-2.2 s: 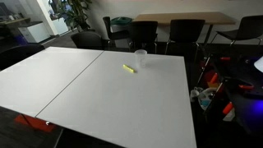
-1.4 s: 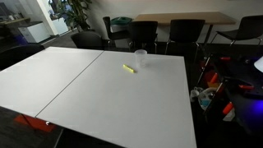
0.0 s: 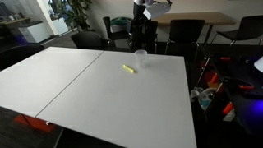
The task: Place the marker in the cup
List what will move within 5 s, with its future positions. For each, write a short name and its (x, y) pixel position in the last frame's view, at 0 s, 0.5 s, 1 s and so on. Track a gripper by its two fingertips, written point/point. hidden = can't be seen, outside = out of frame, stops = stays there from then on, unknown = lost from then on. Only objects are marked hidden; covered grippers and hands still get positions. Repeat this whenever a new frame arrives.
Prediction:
yellow marker: (129, 69) (129, 69) (129, 69) (129, 69) (129, 69) (129, 69) (129, 69) (129, 69) (128, 69) (126, 70) (123, 70)
gripper: (143, 32)/(132, 38) (143, 33)/(132, 38) (144, 42)/(133, 48) (140, 53)/(129, 58) (136, 59)/(125, 64) (133, 62)/(124, 68) (132, 65)/(123, 71) (132, 66)/(123, 72) (131, 67)/(122, 72) (126, 69)/(123, 71) (125, 69)/(123, 71)

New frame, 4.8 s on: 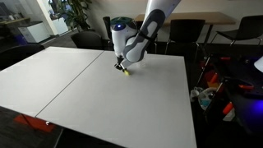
yellow marker: (124, 70) (122, 70) (118, 67) (124, 64) (131, 57) (135, 53) (135, 51) hidden hidden (140, 46) (138, 52)
gripper: (125, 69)/(123, 70) (123, 69)/(121, 70) (119, 66)/(116, 67) (123, 64)/(121, 66) (132, 55)/(130, 57) (134, 50)/(132, 51) (136, 45)/(133, 46) (143, 37)/(140, 37) (146, 35)/(143, 35) (142, 37)/(139, 37) (139, 42)/(137, 43)

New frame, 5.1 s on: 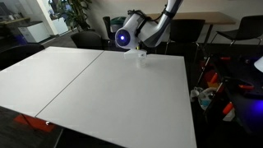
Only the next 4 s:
yellow marker: (138, 53) (139, 56) (141, 58) stops
gripper: (139, 43)/(137, 43) (141, 45)/(138, 46) (143, 46)/(141, 46) (145, 46)/(140, 47) (146, 46)/(135, 47) (142, 40)/(129, 42) (138, 33)/(125, 37) (137, 36)/(125, 41) (138, 41)/(128, 48)

